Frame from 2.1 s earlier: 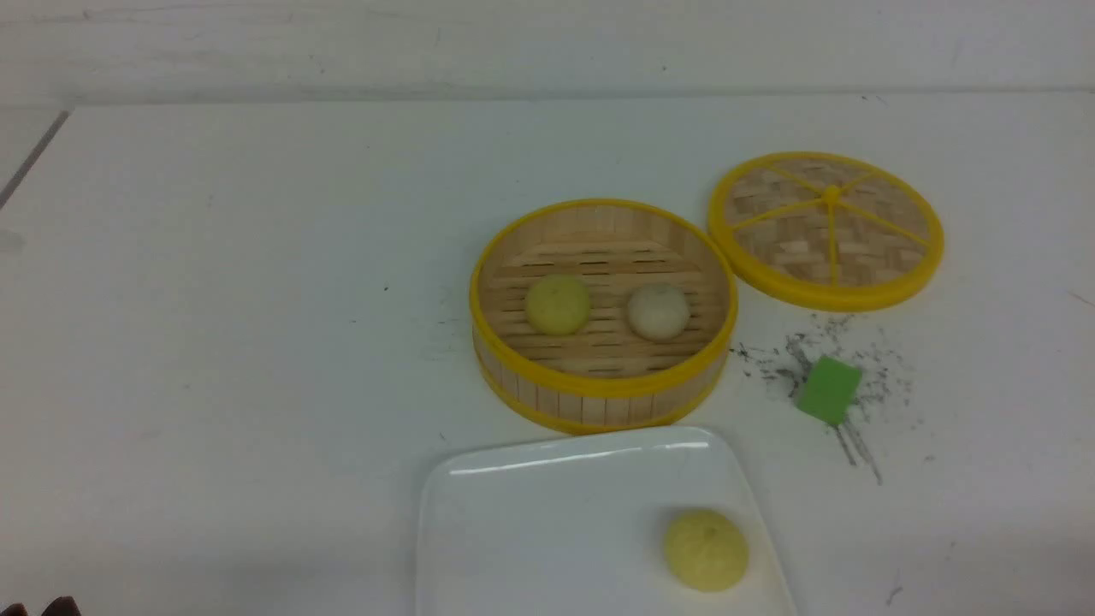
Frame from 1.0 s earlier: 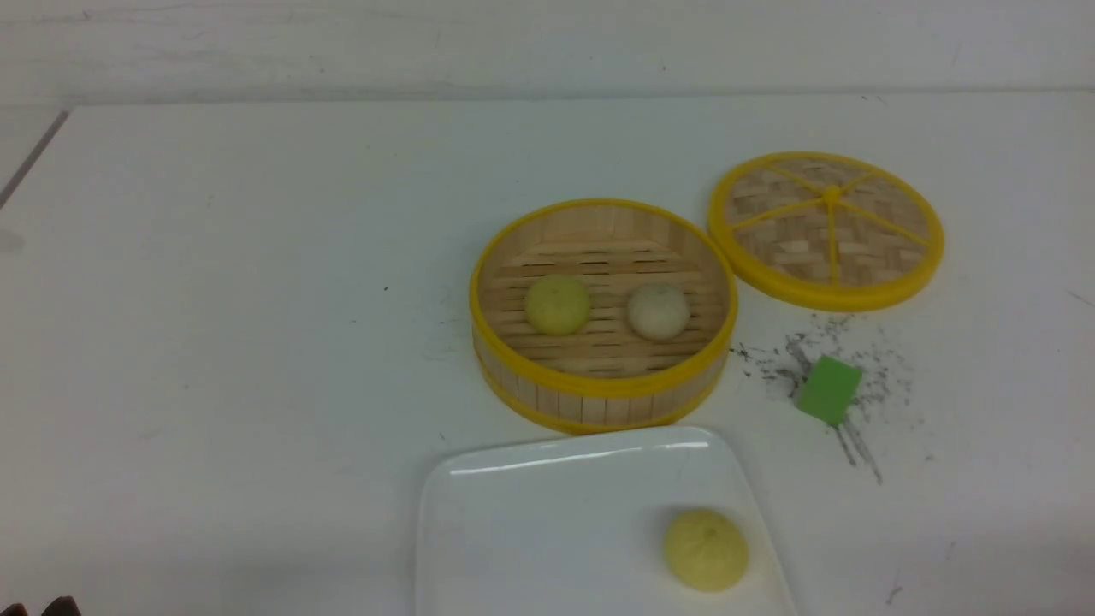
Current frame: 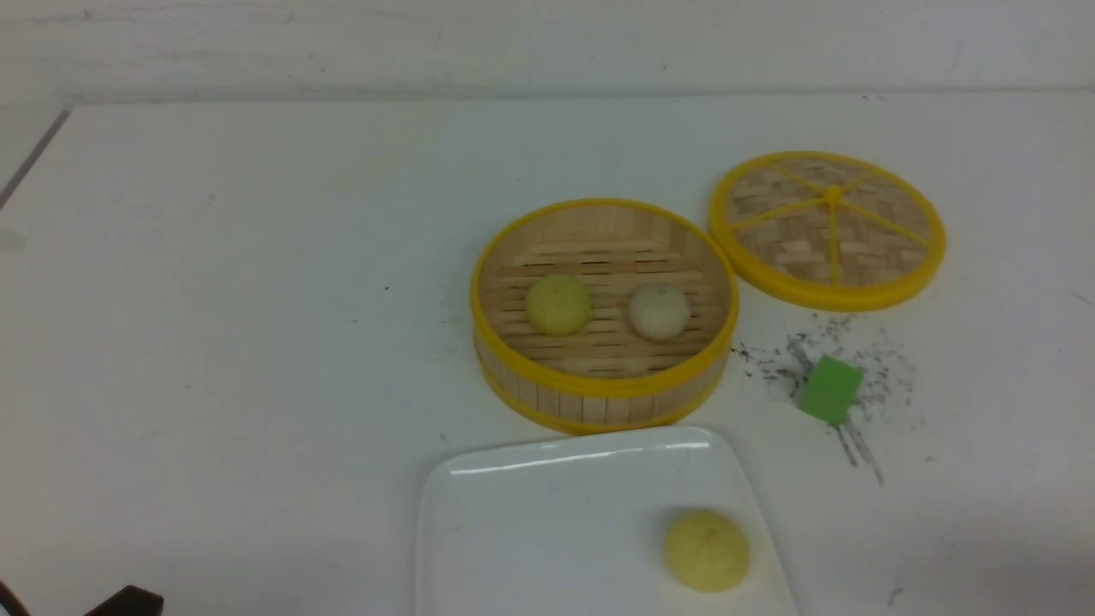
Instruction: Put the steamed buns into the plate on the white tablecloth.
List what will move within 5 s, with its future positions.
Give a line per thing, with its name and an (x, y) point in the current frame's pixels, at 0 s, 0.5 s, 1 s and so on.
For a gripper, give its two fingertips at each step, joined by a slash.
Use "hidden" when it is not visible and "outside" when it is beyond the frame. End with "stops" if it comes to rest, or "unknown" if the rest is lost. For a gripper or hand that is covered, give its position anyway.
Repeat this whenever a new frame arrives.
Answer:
white steamed bun: (657, 311) (657, 311) (657, 311) (657, 311) hidden (671, 328) (630, 504) (618, 610) (650, 613) (669, 614) (669, 614)
robot's left gripper: outside/(132, 603) outside outside outside outside outside outside outside outside outside (243, 423)/(243, 423)
robot's right gripper: outside outside (909, 430)/(934, 433) (648, 308)/(690, 297) (649, 320)/(676, 308) (698, 253)/(702, 252) (658, 545)/(663, 540) outside/(668, 608) outside/(730, 594) (905, 434)/(905, 434) outside

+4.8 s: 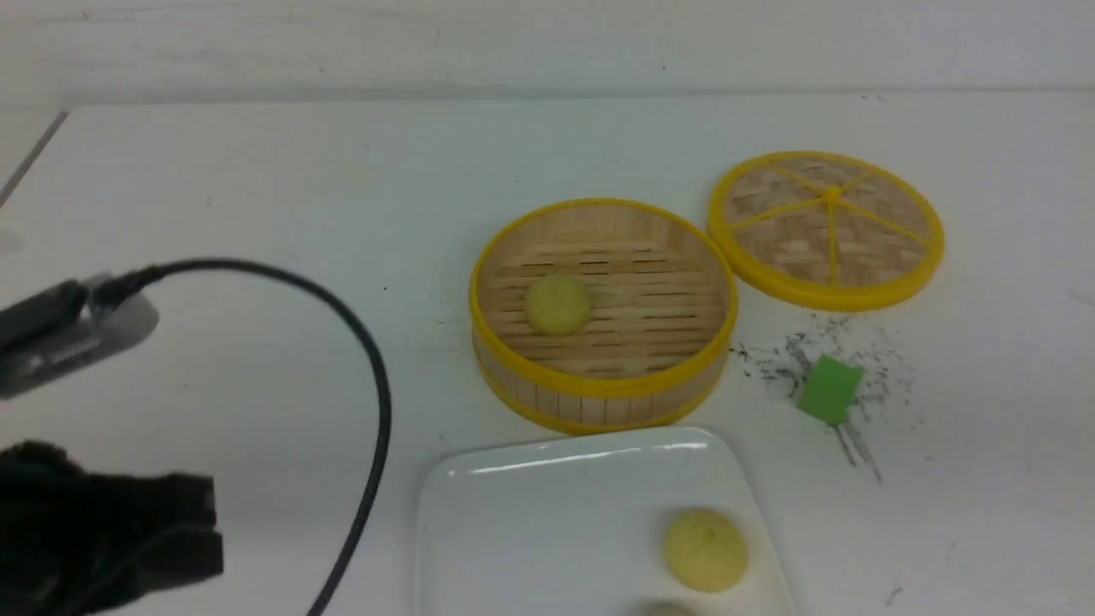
yellow steamed bun: (558, 305) (558, 305) (558, 305) (556, 299) (513, 175) (498, 302) (537, 560) (568, 592) stops
robot's left gripper: (204, 554)/(204, 554) (424, 278)/(438, 276) (543, 276)/(595, 287) (536, 306)/(572, 315) (527, 134)/(531, 135) (443, 376)/(447, 376) (515, 561)/(565, 571) (501, 455)/(584, 477) (514, 443)/(519, 445) (527, 434)/(527, 434) (523, 424)/(523, 425)

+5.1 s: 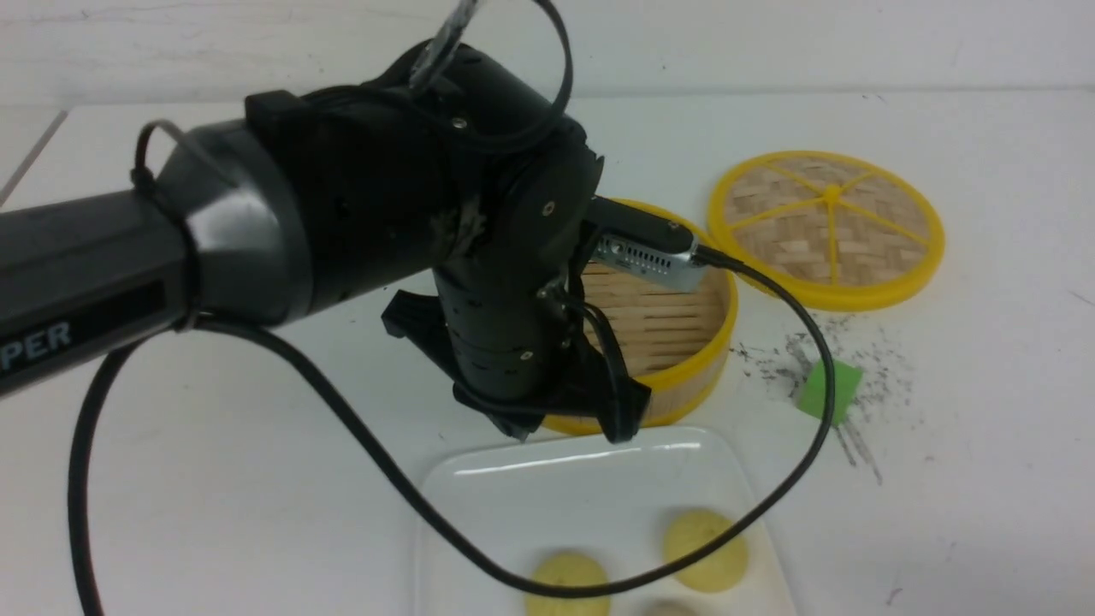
robot's left gripper: (522, 421)/(523, 422) (520, 419)/(523, 421) (517, 382)/(521, 384) (361, 265)/(367, 266) (177, 423)/(184, 424) (120, 496)/(126, 497) (122, 501)/(129, 502) outside (355, 522)/(358, 523) (319, 564)/(323, 565) (125, 581)/(131, 582)

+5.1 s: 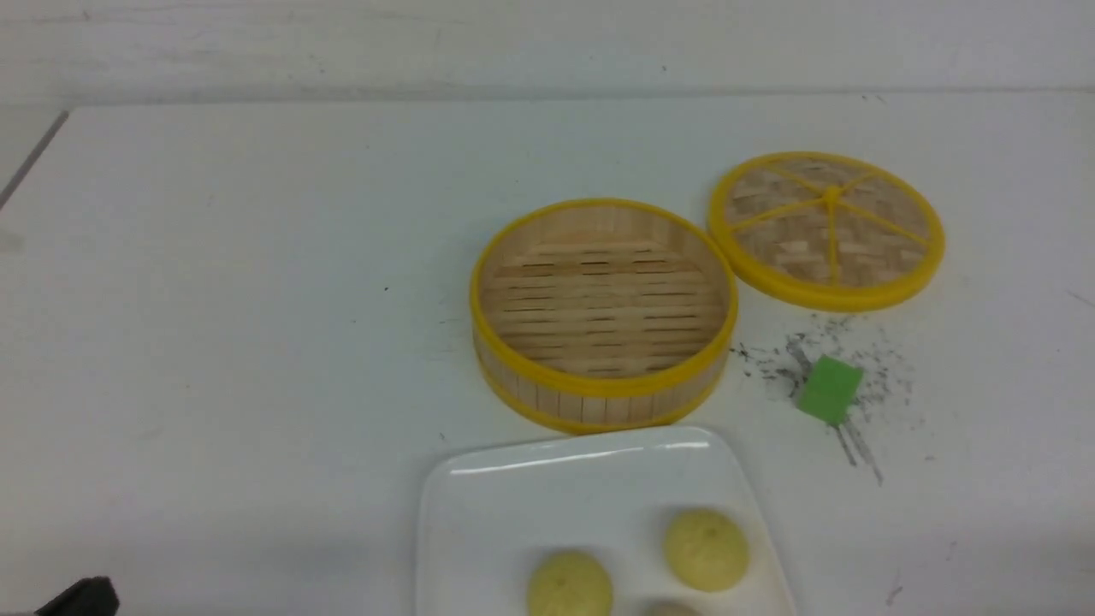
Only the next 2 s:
robot's left gripper: (87, 597)/(95, 597) outside outside stops

